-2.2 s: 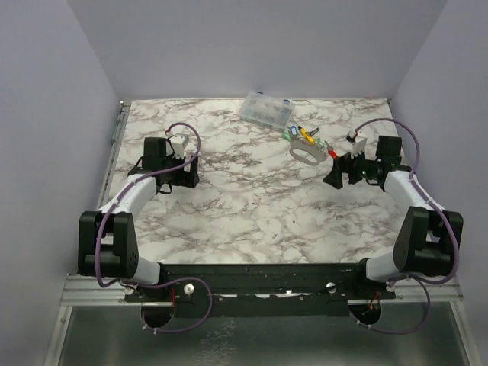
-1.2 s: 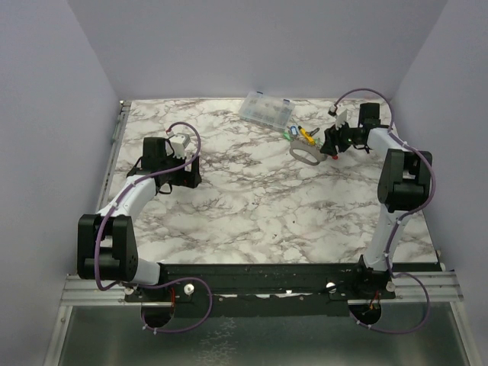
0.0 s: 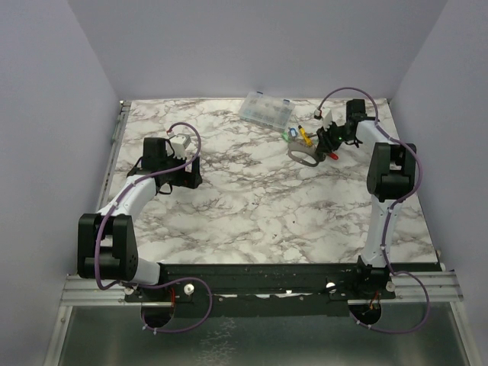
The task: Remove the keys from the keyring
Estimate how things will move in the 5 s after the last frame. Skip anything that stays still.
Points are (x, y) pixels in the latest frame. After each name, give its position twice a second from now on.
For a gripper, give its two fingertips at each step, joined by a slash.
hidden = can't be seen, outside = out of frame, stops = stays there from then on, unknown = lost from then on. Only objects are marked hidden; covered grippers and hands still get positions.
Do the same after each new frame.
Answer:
metal plate keyring with colored tagged keys: (306, 152) (304, 148) (306, 151) (301, 152) (293, 146) (285, 147) (276, 148) (268, 158) (256, 183) (258, 189) (257, 190)
robot's left gripper: (179, 175)/(202, 180) (179, 175)/(202, 180) (178, 174)/(200, 179) (195, 155)/(216, 165) (244, 151)/(260, 167) (263, 148)/(275, 162) (266, 151)/(267, 151) (252, 157)/(252, 158) (246, 174)/(246, 175) (249, 182)/(249, 183) (250, 183)/(250, 184)
robot's right gripper: (316, 151)/(319, 147) (317, 148)/(317, 148) (311, 138)/(311, 138) (306, 138)/(306, 138) (299, 129)/(299, 129) (287, 129)/(287, 129) (287, 135)/(287, 135) (301, 132)/(305, 134) (285, 167)/(286, 154) (265, 186)/(264, 175) (262, 182)/(262, 181)

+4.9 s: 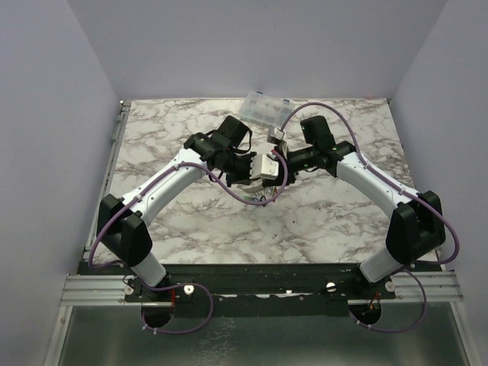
metal plate keyring with colored tagged keys: (258, 189) (253, 184) (251, 151) (250, 147) (251, 146) (252, 146) (250, 143) (252, 152) (263, 183) (266, 188) (263, 187)
robot's left gripper: (251, 183)/(251, 184) (229, 146)/(237, 169) (224, 143)/(234, 155) (231, 138)/(234, 144) (234, 139)/(237, 145) (237, 147)/(238, 147) (238, 152)/(238, 152) (238, 148)/(238, 148) (252, 178)/(252, 179) (258, 183)/(258, 184) (248, 168)/(251, 181)
robot's right gripper: (262, 184)/(262, 181) (259, 171)/(259, 171) (262, 135)/(262, 135) (263, 135)/(263, 135) (263, 136)/(263, 136) (265, 136)/(265, 135) (269, 157)/(268, 138) (278, 168)/(279, 148) (274, 178)/(273, 160) (262, 191)/(261, 182) (258, 191)/(257, 190)

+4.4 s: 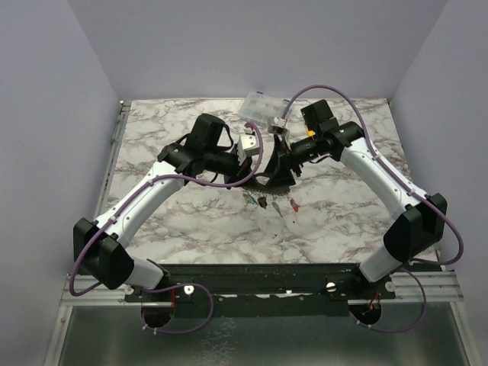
metal plate keyring with colored tagged keys: (266, 188) (264, 187) (261, 187) (261, 187) (261, 188) (261, 188) (262, 188) (263, 188) (264, 193) (266, 196) (266, 200)
robot's left gripper: (257, 182)/(257, 183) (255, 183)/(255, 184) (229, 154)/(235, 171) (230, 176)/(233, 193) (233, 180)/(234, 194) (238, 185)/(238, 192) (237, 187)/(237, 187) (235, 186)/(235, 187) (232, 188)/(232, 189) (234, 191)/(234, 192) (236, 192)/(236, 193)
robot's right gripper: (265, 187)/(264, 175) (258, 189)/(258, 188) (255, 187)/(255, 187) (254, 185)/(254, 184) (254, 186)/(254, 186) (254, 186)/(254, 186) (257, 181)/(257, 181) (258, 181)/(258, 180) (257, 189)/(257, 189) (260, 194)/(260, 194) (262, 199)/(262, 199)

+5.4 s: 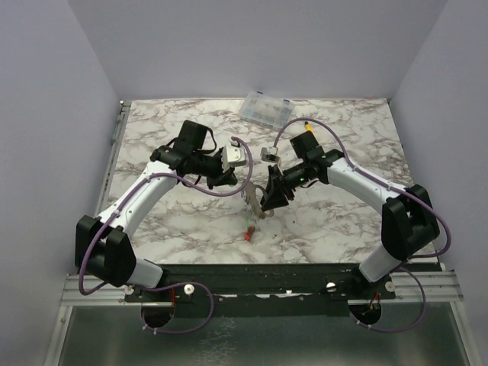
metal plate keyring with colored tagged keys: (255, 204) (248, 203) (245, 200) (243, 201) (252, 211) (249, 210) (249, 211) (246, 207) (253, 201) (250, 199) (248, 197)
robot's left gripper: (236, 181)/(236, 182) (238, 177)/(238, 178) (239, 187)/(238, 187) (240, 189)/(239, 189) (245, 188)/(244, 188) (245, 188)/(244, 188) (241, 189)/(241, 190) (235, 189)/(235, 190) (236, 188)/(236, 189) (240, 192)/(240, 193) (242, 189)/(242, 190)
robot's right gripper: (262, 209)/(261, 203) (264, 207)/(262, 197) (261, 192)/(260, 184) (257, 192)/(254, 181) (252, 196)/(249, 187) (247, 199)/(246, 195) (244, 196)/(244, 195) (241, 187)/(241, 187) (240, 181)/(240, 181) stops

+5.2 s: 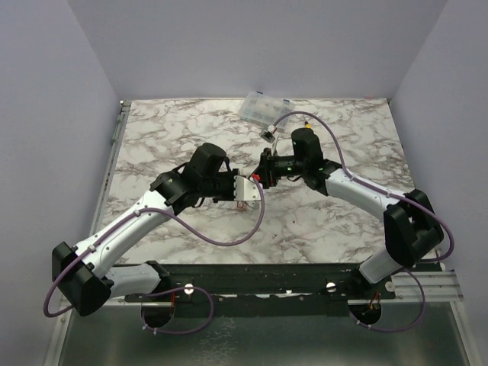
metal plate keyring with colored tagged keys: (247, 197) (240, 203) (233, 214) (232, 216) (232, 216) (233, 216) (233, 213) (234, 212) (234, 211) (224, 209) (224, 210)
robot's left gripper: (239, 186)/(239, 187) (233, 196)/(232, 196) (230, 199)/(230, 200) (230, 199)/(230, 199) (231, 195)/(231, 195) (230, 194)/(230, 194) (227, 194)/(227, 194) (225, 195)/(222, 203) (218, 182)/(225, 200) (228, 186)/(230, 190) (229, 192)/(230, 196)
robot's right gripper: (244, 184)/(246, 181) (253, 189)/(252, 177) (246, 206)/(240, 191) (241, 208)/(236, 196) (234, 209)/(230, 198) (233, 207)/(231, 203) (231, 202)/(231, 201) (231, 198)/(231, 198) stops

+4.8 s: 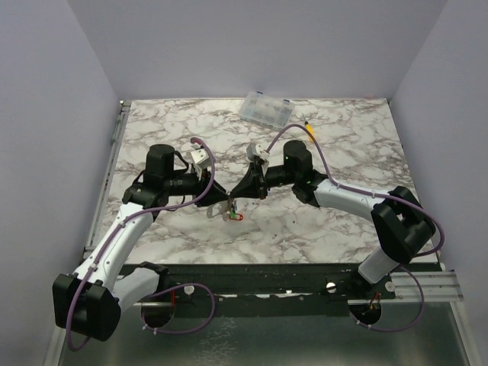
metal plate keyring with colored tagged keys: (223, 210) (224, 211) (223, 211) (225, 213) (224, 211) (229, 214) (231, 215) (232, 216) (231, 217) (236, 217) (239, 216)
robot's left gripper: (226, 191)/(229, 196) (231, 193)/(231, 196) (229, 191)/(231, 195) (230, 192)/(231, 193) (230, 192)/(231, 193) (232, 194)/(232, 194) (234, 200)/(234, 200) (235, 203)/(235, 203) (230, 195)/(232, 200) stops
robot's right gripper: (230, 194)/(230, 194) (231, 195)/(231, 195) (231, 195)/(231, 195) (231, 196)/(231, 196) (231, 196)/(231, 196) (233, 201)/(231, 196) (236, 204)/(234, 199) (235, 204)/(235, 204) (233, 199)/(233, 198) (233, 197)/(233, 197) (233, 194)/(233, 194)

